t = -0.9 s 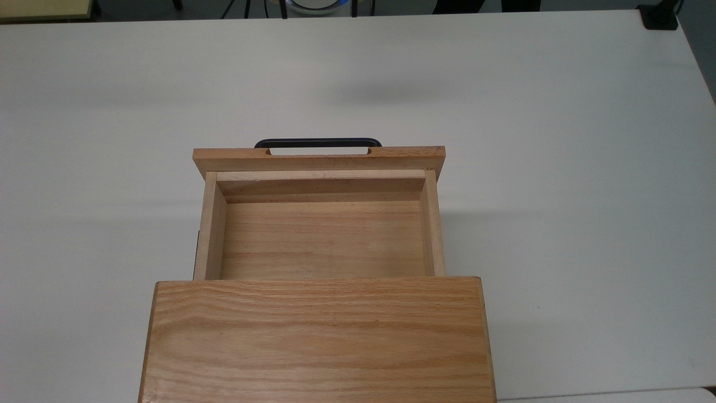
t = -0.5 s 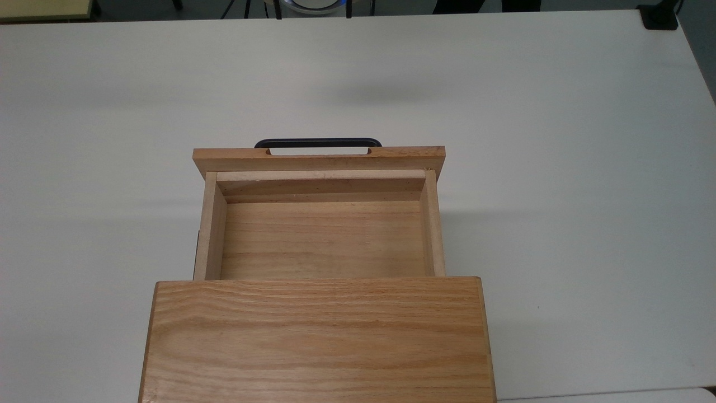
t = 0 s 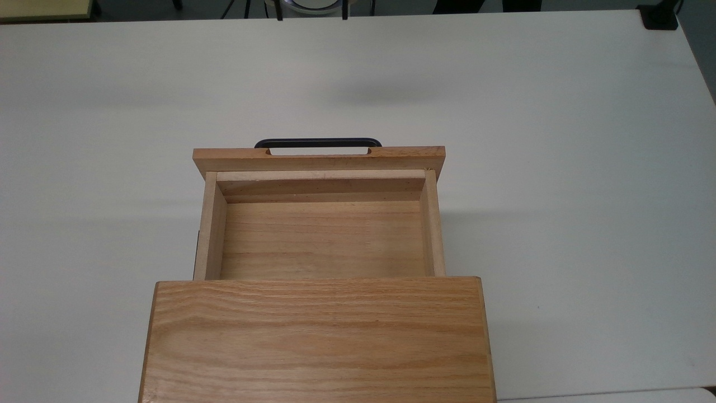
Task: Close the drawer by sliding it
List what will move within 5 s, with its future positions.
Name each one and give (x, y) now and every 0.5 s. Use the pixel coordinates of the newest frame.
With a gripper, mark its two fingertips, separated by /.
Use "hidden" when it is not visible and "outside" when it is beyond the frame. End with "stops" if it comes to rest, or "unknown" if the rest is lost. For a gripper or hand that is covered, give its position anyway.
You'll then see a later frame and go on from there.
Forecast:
wooden drawer with black handle: (320, 233) (320, 233) (320, 233) (320, 233) (320, 241) (320, 267) (320, 323) (319, 358) (319, 365) stops
gripper: (283, 17)/(343, 16) (310, 24)/(318, 24) (315, 60)/(317, 60) (317, 107)/(319, 107) (321, 147)/(324, 147) (324, 181)/(326, 181) (325, 234)/(328, 234) (326, 273)/(328, 272) (325, 273)/(328, 273) (326, 226)/(329, 226) (316, 125)/(318, 125)

